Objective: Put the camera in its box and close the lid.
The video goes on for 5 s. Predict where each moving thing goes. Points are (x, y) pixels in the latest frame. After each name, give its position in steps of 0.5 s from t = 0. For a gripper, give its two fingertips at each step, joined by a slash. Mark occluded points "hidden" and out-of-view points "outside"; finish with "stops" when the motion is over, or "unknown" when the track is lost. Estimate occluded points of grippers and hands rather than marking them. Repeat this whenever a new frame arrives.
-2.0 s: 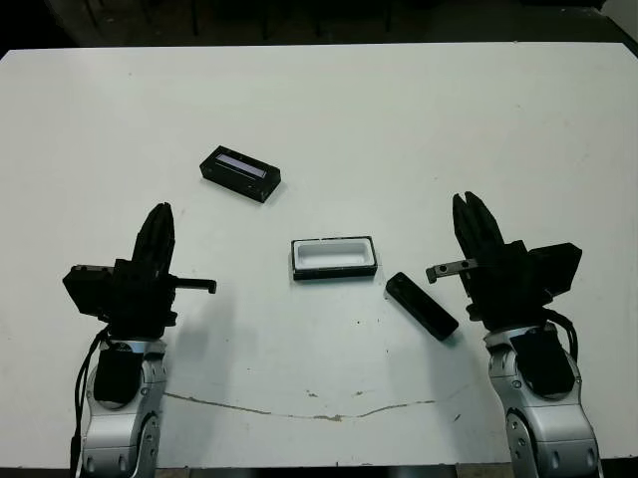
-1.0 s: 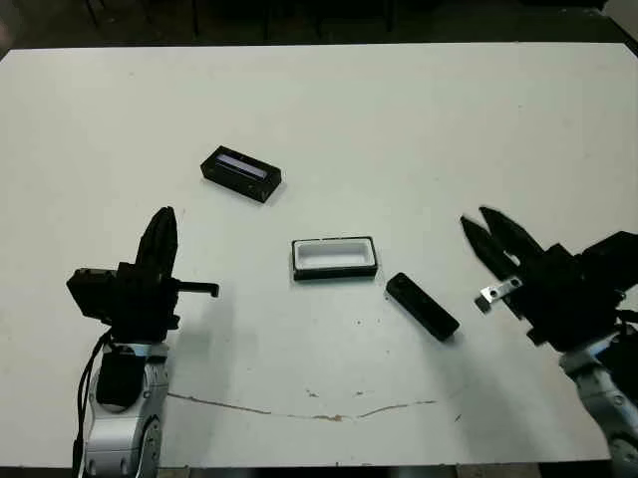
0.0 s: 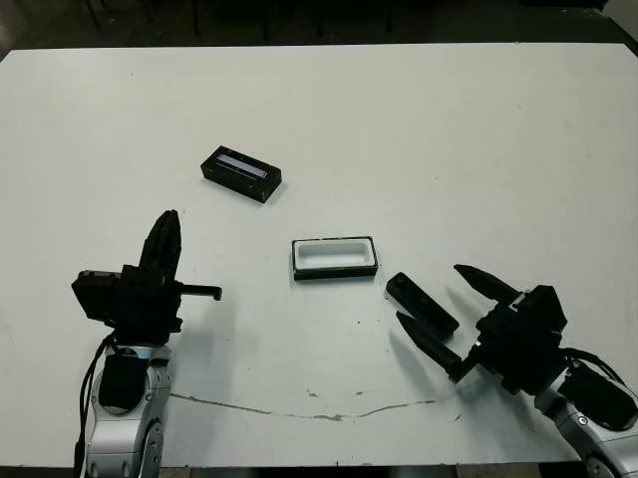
right gripper: (396, 312)/(454, 266) (404, 311)/(446, 274) (413, 310)/(438, 282) (417, 302)/(433, 282) (418, 289)/(430, 277) (416, 287)/(430, 270) (411, 299)/(435, 259) (406, 313)/(440, 255) (404, 328)/(440, 272) (402, 327)/(435, 281) (410, 315)/(428, 289)

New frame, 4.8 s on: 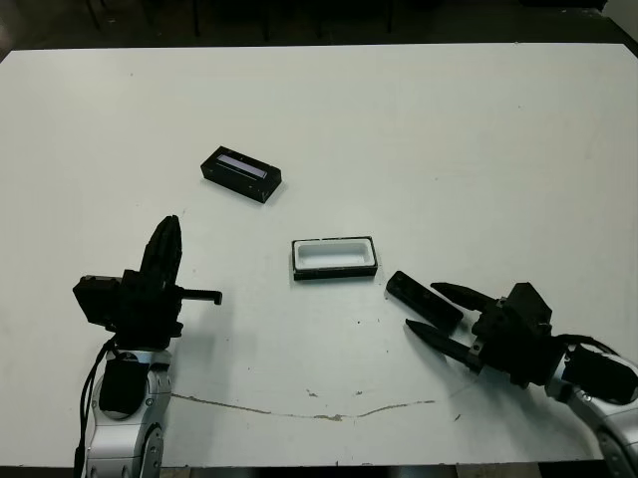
right gripper: (405, 320)/(431, 285) (419, 308)/(425, 295) (416, 306)/(423, 286) (413, 304)/(421, 278) (411, 302)/(419, 269) (406, 321)/(429, 262) (408, 342)/(434, 275) (408, 332)/(435, 281) (408, 316)/(433, 273) (418, 331)/(435, 280) (411, 326)/(432, 282)

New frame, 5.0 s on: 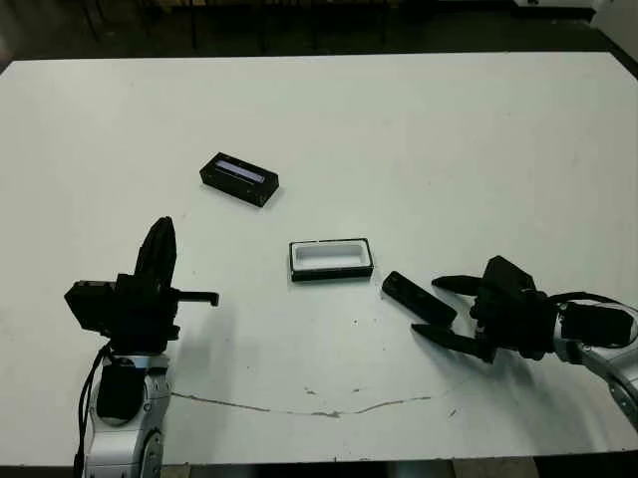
slim black camera: (420, 301) (422, 302) (422, 302) (427, 278) (432, 290) (415, 277) (384, 247) (364, 240) (356, 248) (341, 252) (331, 254)
right gripper: (411, 326)/(432, 282) (407, 323)/(431, 282) (403, 323)/(428, 286) (413, 286)/(430, 263) (418, 298)/(434, 276) (404, 286)/(416, 263) (377, 258)/(383, 233) (359, 253)/(361, 226) (350, 261)/(351, 234) (334, 264)/(335, 238) (325, 265)/(325, 238)

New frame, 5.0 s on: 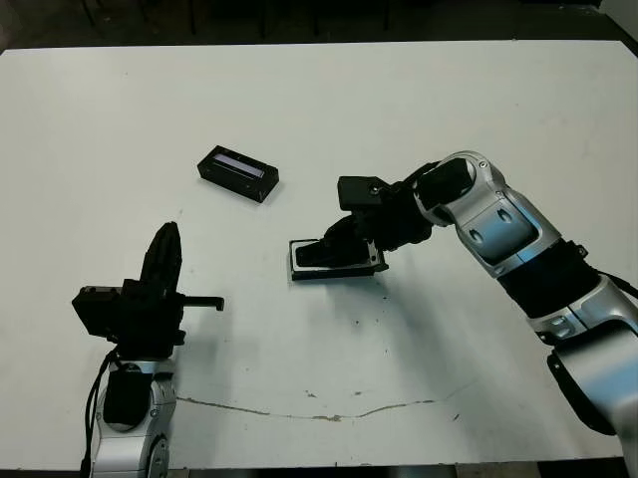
left gripper: (167, 222)/(175, 222) (167, 223)/(174, 223) (167, 223)/(175, 223) (168, 223)/(176, 223) (168, 222)/(176, 222) (167, 222)/(175, 222) (165, 219)/(173, 219) (167, 193)/(174, 193) (212, 147)/(218, 149) (258, 102)/(261, 106) (268, 110)/(271, 114)
right gripper: (325, 265)/(325, 238) (330, 265)/(327, 235) (359, 262)/(345, 197) (351, 212)/(385, 138) (345, 223)/(364, 181) (342, 238)/(349, 220) (352, 245)/(356, 238) (398, 205)/(405, 196) (408, 195)/(416, 186) (419, 184)/(428, 175) (410, 223)/(418, 215)

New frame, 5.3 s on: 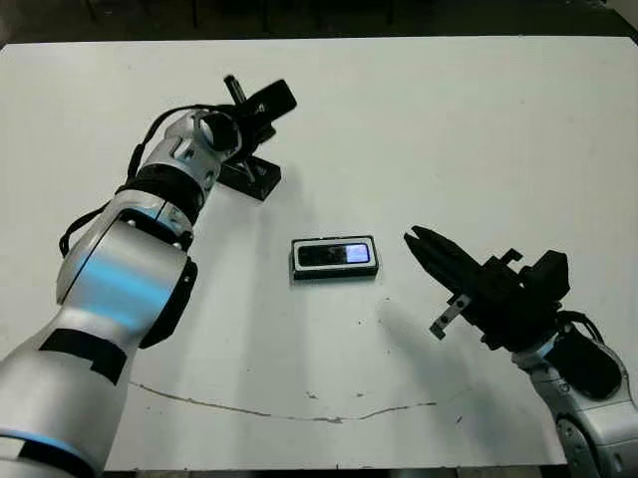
black box lid with purple stripe: (240, 173) (239, 175) (224, 182) (209, 185) (197, 184) (192, 183) stops
left gripper: (272, 128)/(274, 133) (278, 161)/(276, 167) (260, 171)/(257, 177) (244, 181)/(240, 186) (242, 182)/(238, 186) (271, 136)/(271, 141) (211, 112)/(234, 121) (161, 129)/(214, 137) (158, 146)/(222, 150) (153, 157)/(216, 160) (157, 162)/(218, 164)
right gripper: (404, 235)/(412, 227) (404, 243)/(412, 235) (404, 245)/(412, 237) (405, 246)/(413, 238) (402, 247)/(410, 239) (400, 247)/(408, 239) (396, 248)/(404, 240) (391, 253)/(398, 245) stops

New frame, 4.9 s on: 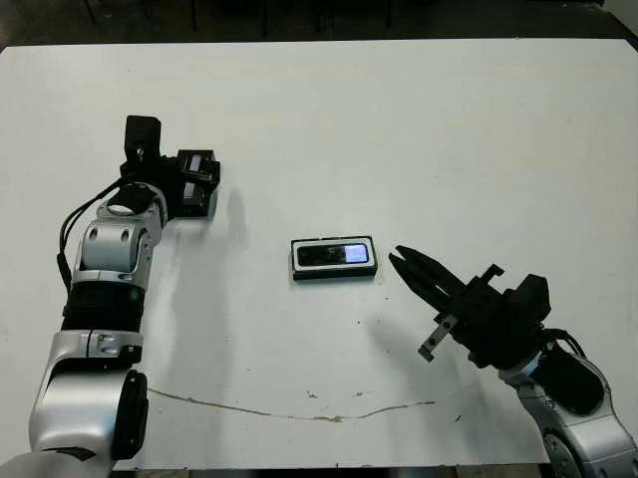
black box lid with purple stripe: (191, 183) (190, 182) (190, 182) (189, 182) (198, 191) (220, 191) (248, 188) (280, 221) (295, 244) (297, 247) (302, 250)
left gripper: (157, 162)/(218, 164) (157, 162)/(214, 164) (161, 174)/(214, 180) (165, 180)/(212, 188) (177, 187)/(216, 200) (203, 180)/(236, 207) (234, 171)/(258, 210) (268, 202)/(282, 243) (286, 226)/(295, 266) (288, 230)/(297, 269) (294, 232)/(303, 273)
right gripper: (389, 255)/(396, 247) (390, 258)/(398, 250) (390, 258)/(398, 250) (391, 259)/(399, 251) (394, 257)/(402, 249) (413, 243)/(420, 236) (434, 225)/(442, 219) (437, 220)/(444, 214) (438, 219)/(446, 214) (439, 225)/(447, 219) (438, 227)/(446, 221)

